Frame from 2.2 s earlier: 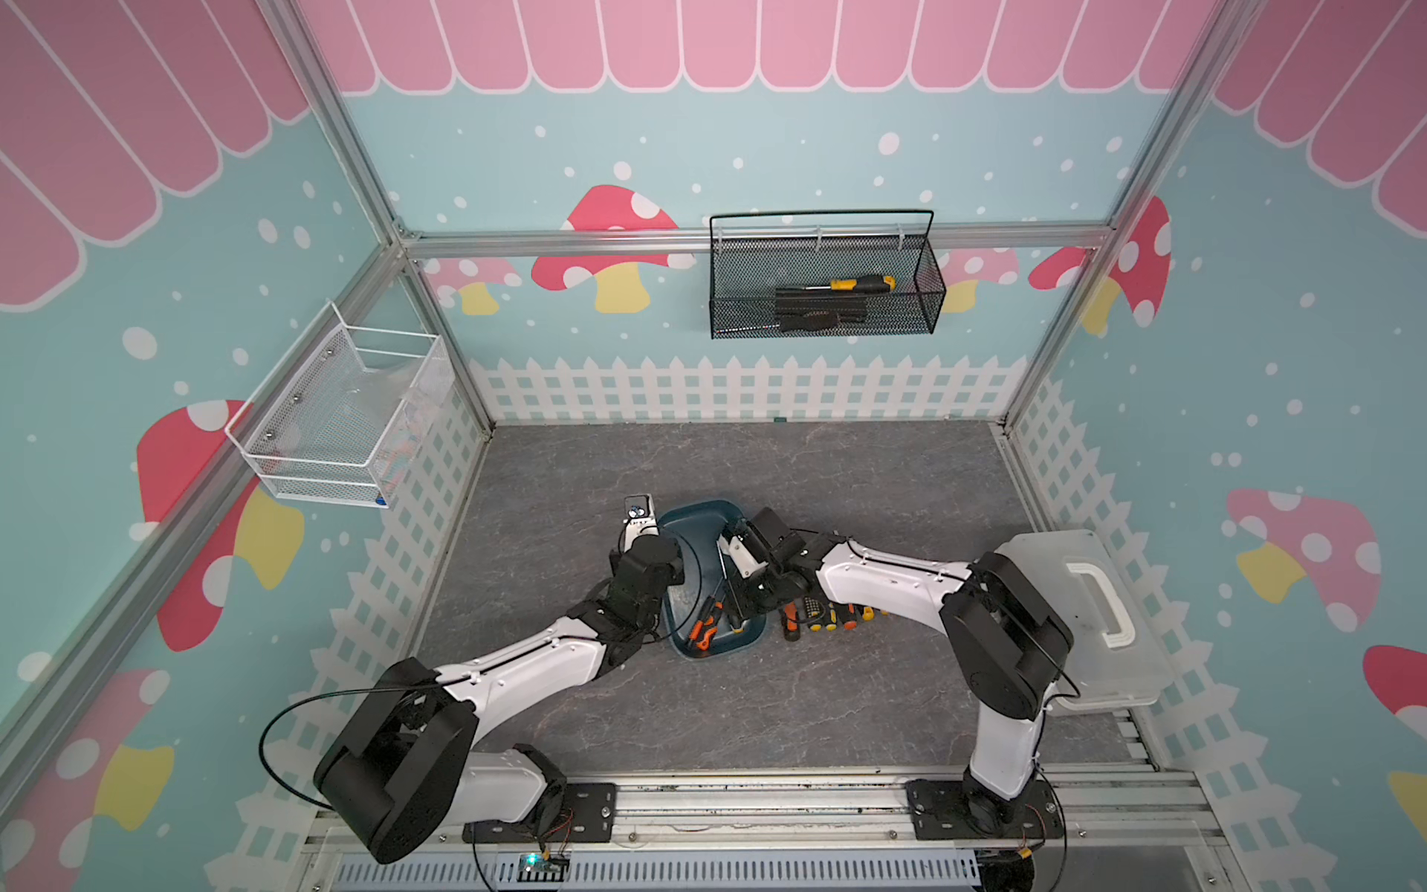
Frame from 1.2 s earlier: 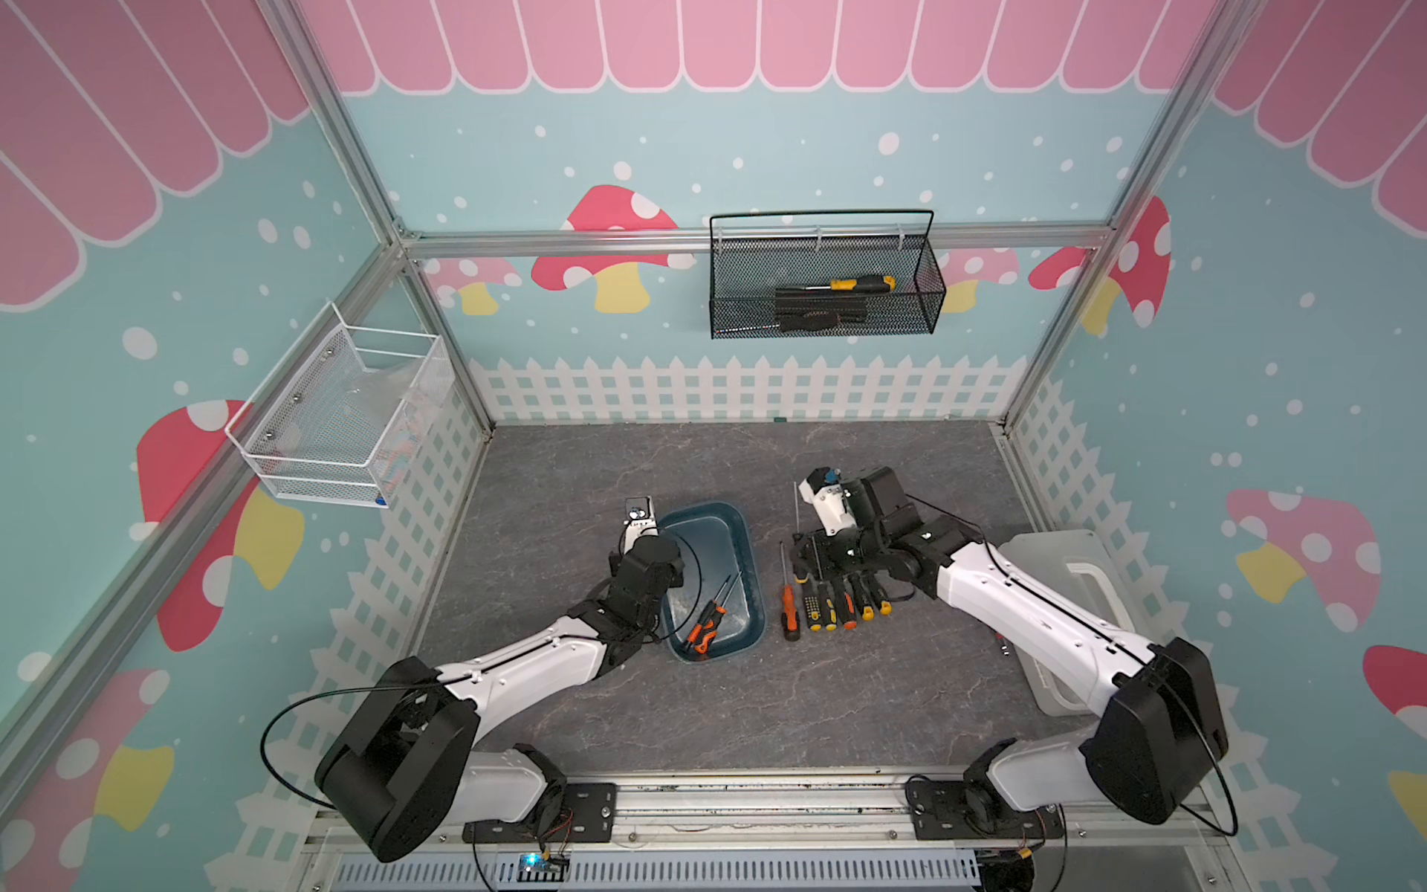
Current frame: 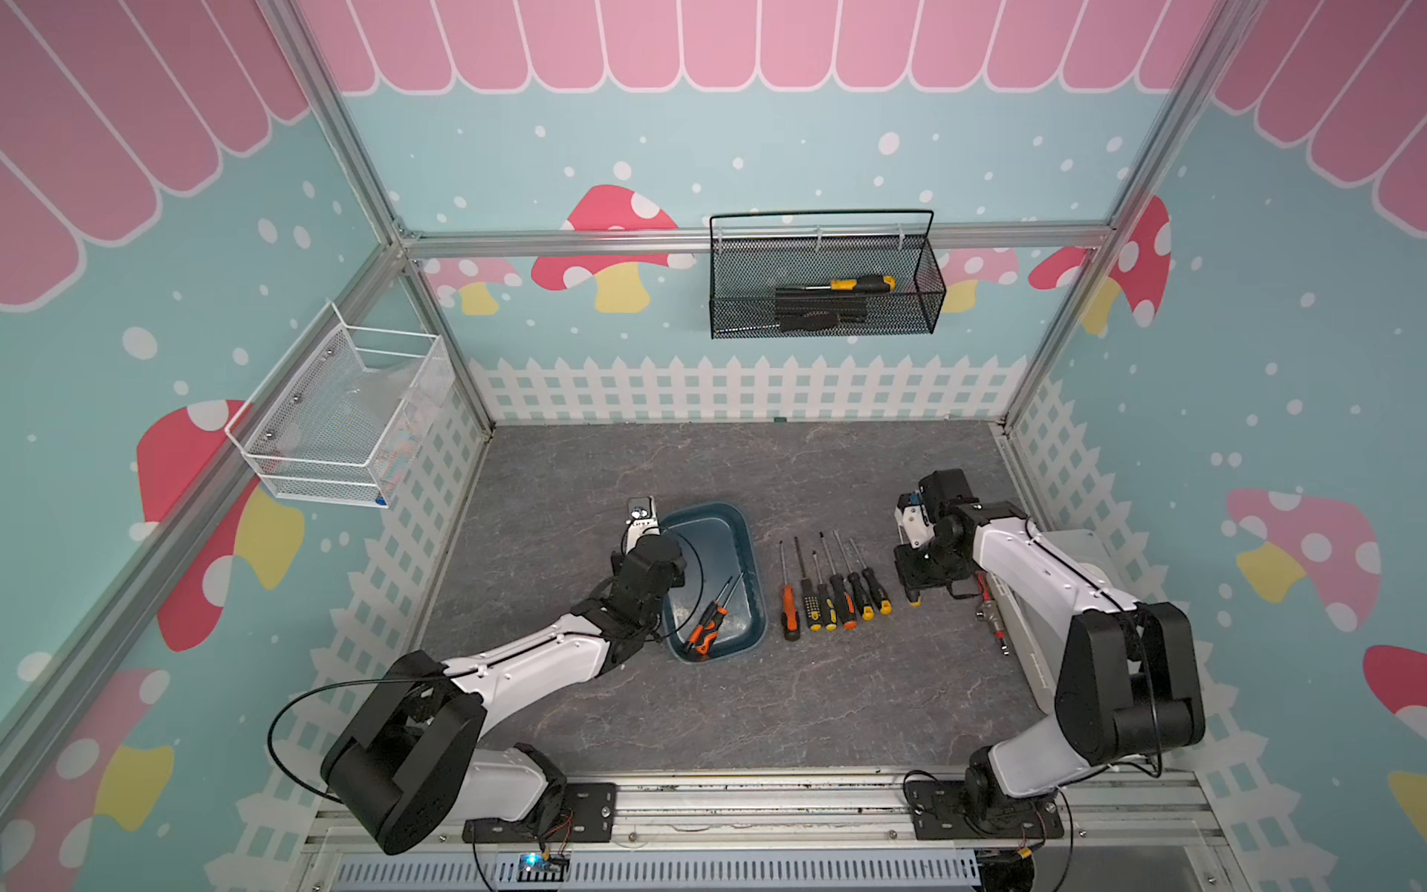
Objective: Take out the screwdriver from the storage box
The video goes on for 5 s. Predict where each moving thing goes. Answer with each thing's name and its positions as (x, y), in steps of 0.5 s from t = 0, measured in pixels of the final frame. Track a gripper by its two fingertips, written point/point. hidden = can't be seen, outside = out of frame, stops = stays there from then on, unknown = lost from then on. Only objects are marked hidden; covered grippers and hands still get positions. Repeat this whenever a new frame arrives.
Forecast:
robot's right gripper: (904, 580)/(913, 578) (896, 587)/(905, 586) (891, 588)/(900, 587) (887, 584)/(896, 583) (884, 582)/(893, 582) (883, 580)/(896, 579) (883, 562)/(900, 560) (850, 548)/(868, 545) (739, 597)/(758, 590) (716, 619)/(734, 613) (708, 623)/(725, 618)

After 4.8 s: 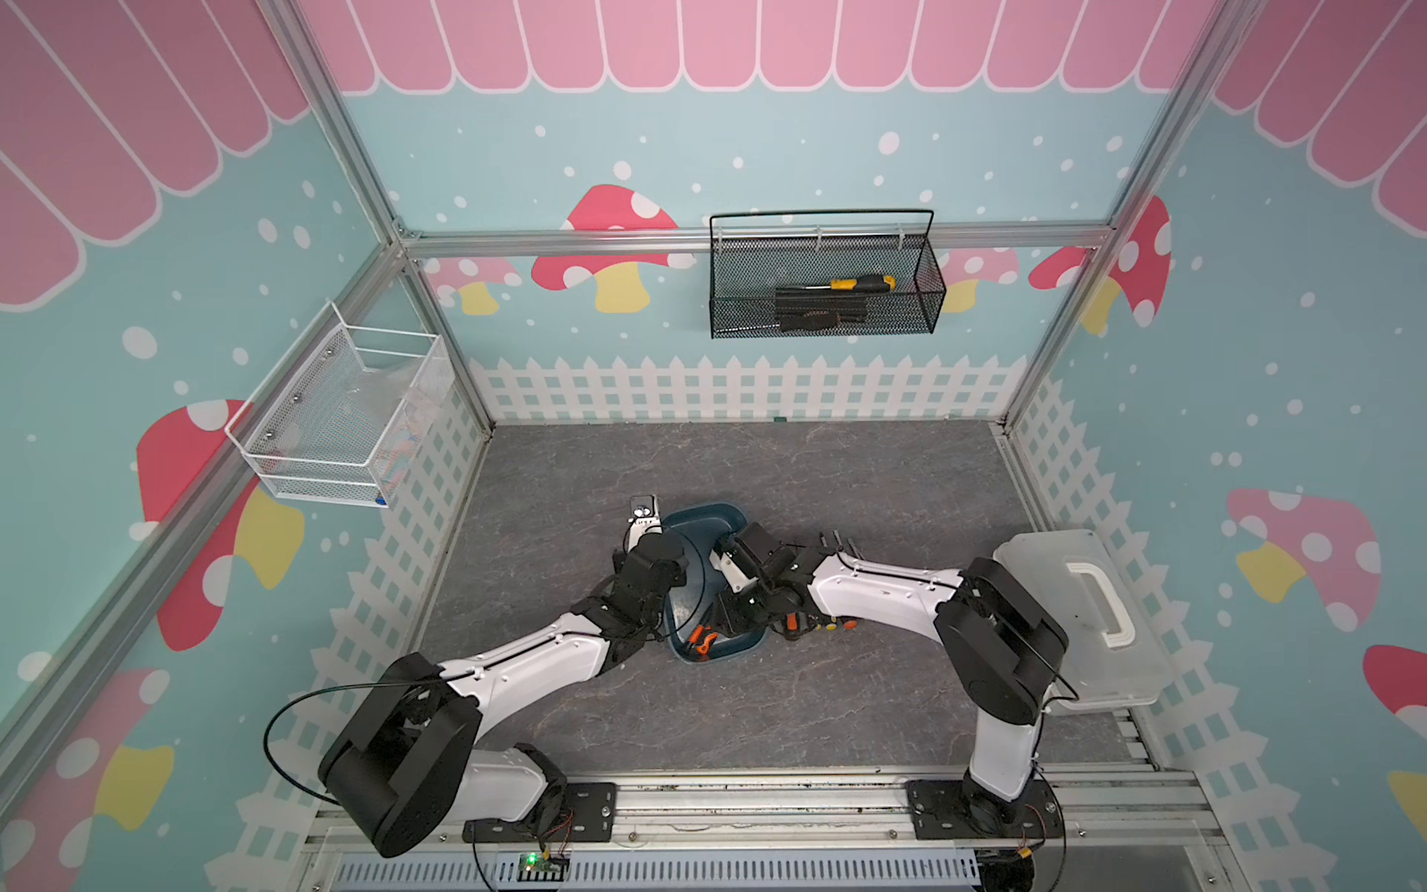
thick orange and black screwdriver: (718, 620) (716, 614) (718, 607) (716, 602) (728, 591) (751, 578) (854, 557) (906, 562) (916, 567) (909, 573) (902, 575)
robot's right gripper: (712, 626)/(729, 620) (708, 614)/(724, 611) (712, 606)/(719, 604) (710, 604)/(718, 602) (717, 590)/(724, 587) (745, 581)/(752, 577) (859, 550)/(867, 548) (905, 560)/(914, 558) (916, 566)/(924, 564) (906, 575)/(914, 574) (901, 578)/(908, 576)

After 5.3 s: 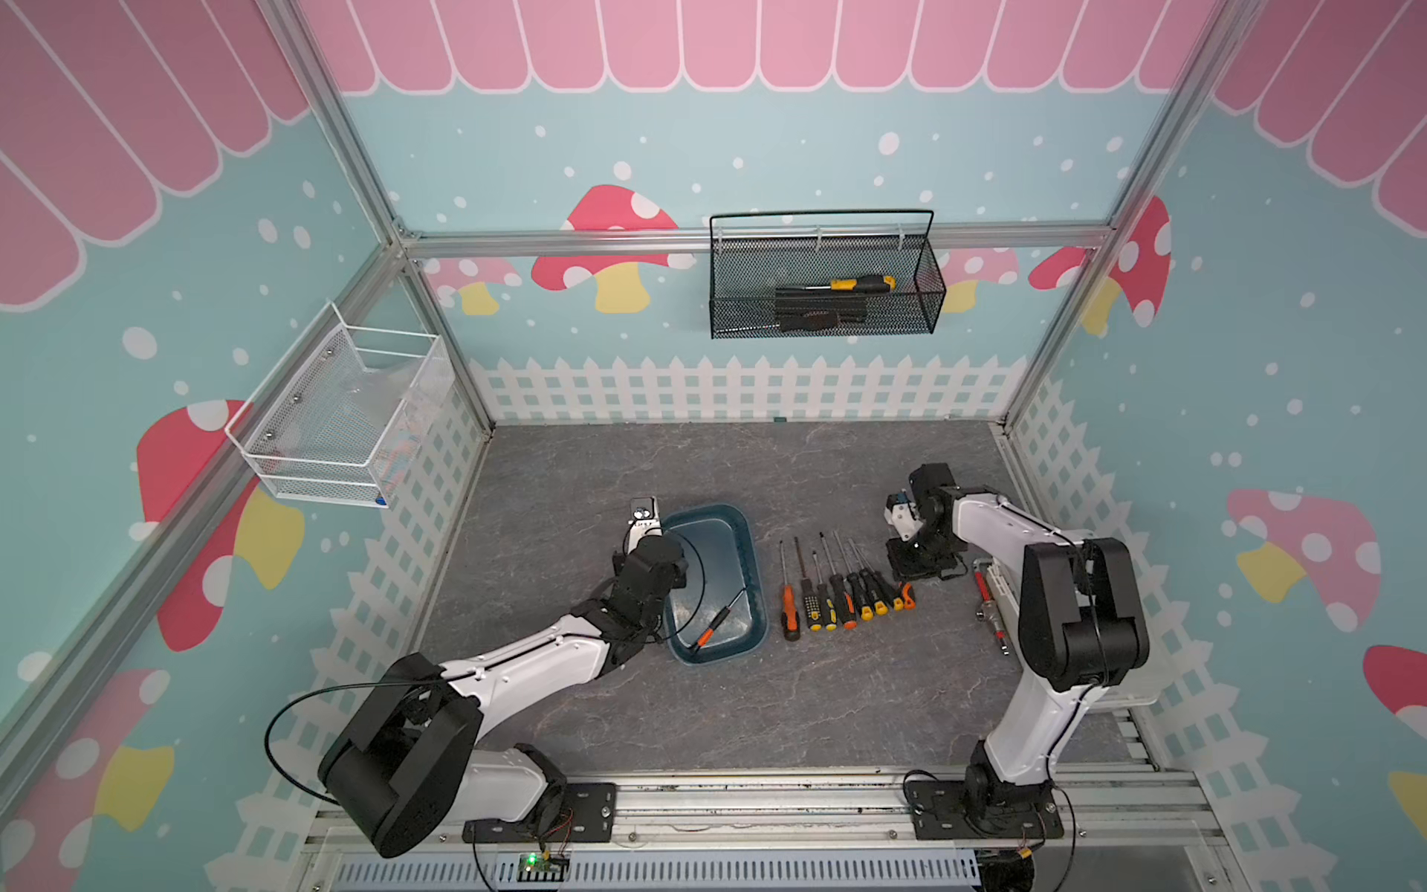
robot's right gripper: (897, 577)/(905, 576) (895, 577)/(903, 576) (893, 579)/(906, 577) (893, 577)/(908, 575) (896, 565)/(911, 563) (868, 566)/(886, 565) (758, 588)/(775, 584) (708, 604)/(725, 602) (716, 614)/(734, 615) (710, 618)/(727, 620) (710, 604)/(715, 605)

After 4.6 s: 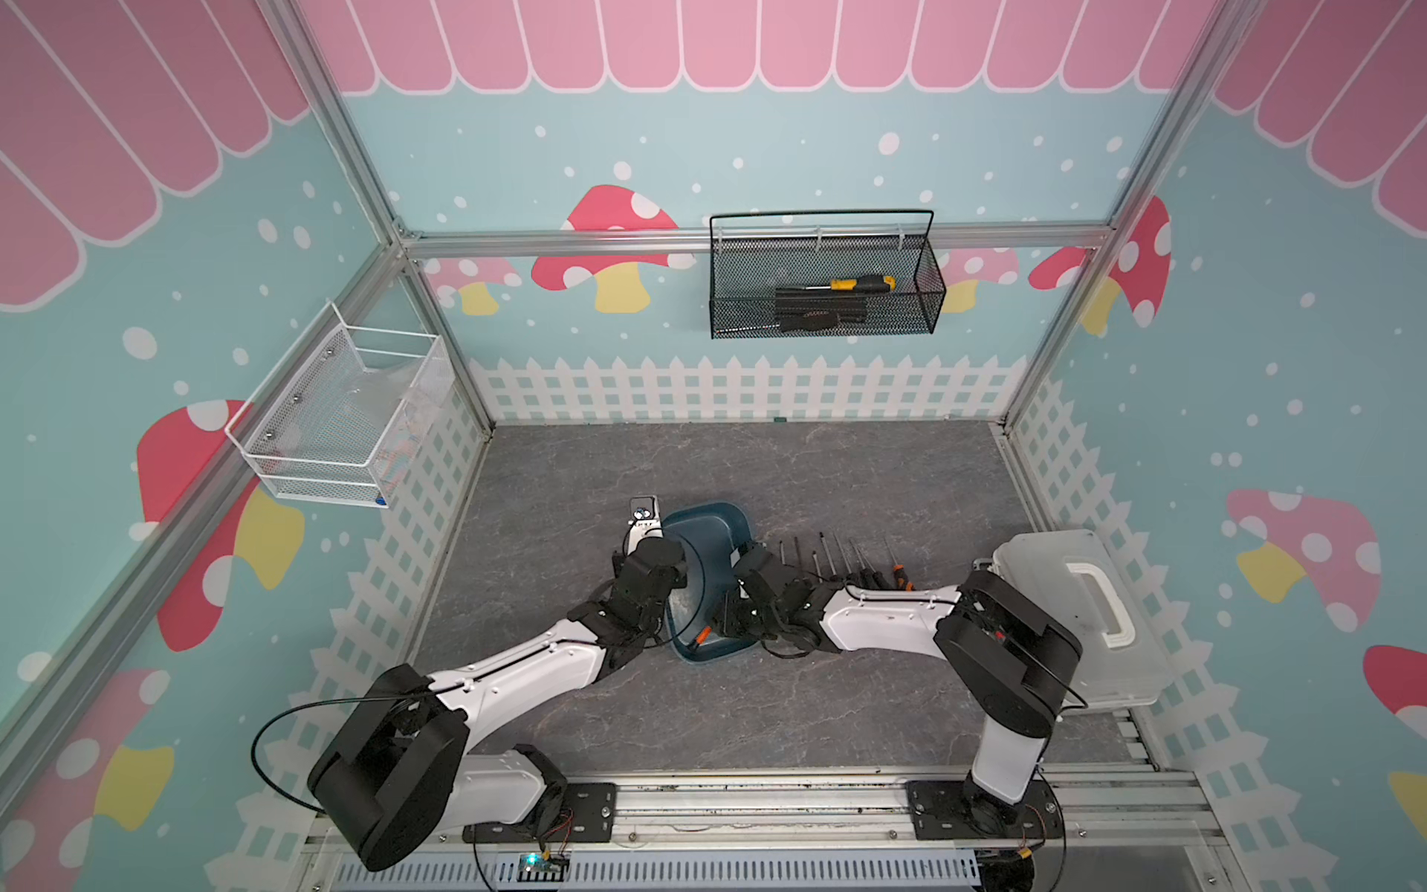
slim orange and black screwdriver: (716, 618) (714, 607) (714, 599) (716, 594) (745, 584) (813, 568) (881, 552) (923, 556) (924, 565) stops
robot's right gripper: (709, 616)/(725, 618) (710, 602)/(714, 603) (712, 600)/(716, 600) (713, 598)/(716, 597) (727, 585)/(731, 584) (807, 549)/(812, 547) (879, 539)/(883, 538) (921, 550)/(926, 549) (921, 562)/(926, 562) stops

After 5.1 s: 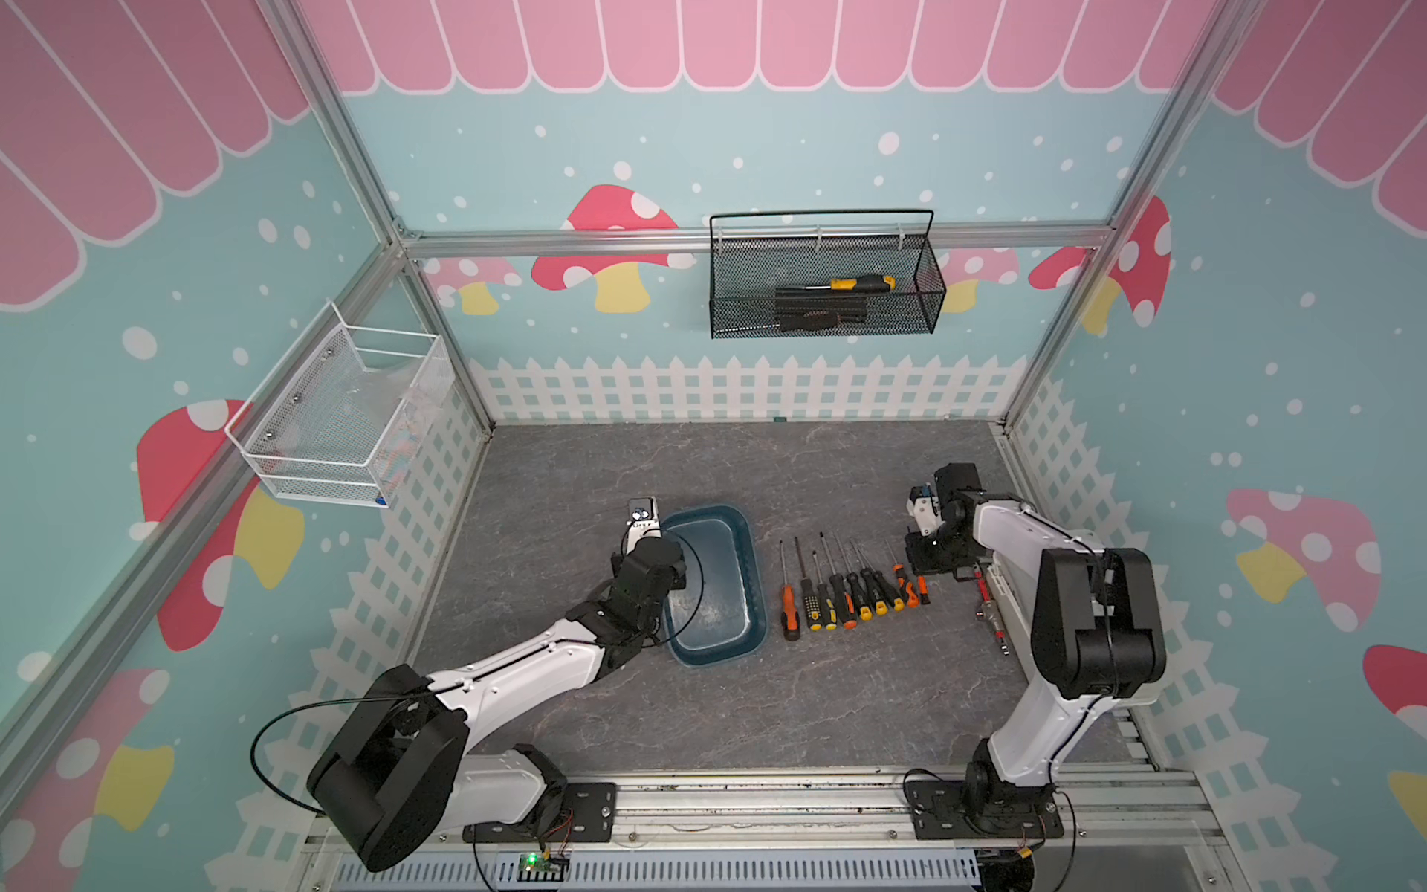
robot's left gripper: (656, 536)/(660, 536) (656, 536)/(660, 536) (656, 536)/(660, 536) (656, 536)/(660, 536) (662, 535)/(665, 535) (670, 533)/(673, 533) (687, 531)/(690, 531) (692, 534)/(695, 534) (687, 539)/(701, 540) (660, 509)/(704, 511) (545, 528)/(599, 506)
robot's right gripper: (916, 567)/(920, 567) (913, 569)/(916, 569) (909, 570)/(917, 570) (910, 570)/(919, 569) (904, 556)/(914, 556) (902, 555)/(914, 555) (900, 564)/(913, 563) (904, 555)/(918, 554) (906, 552)/(920, 551) (893, 552)/(943, 548) (903, 549)/(958, 540)

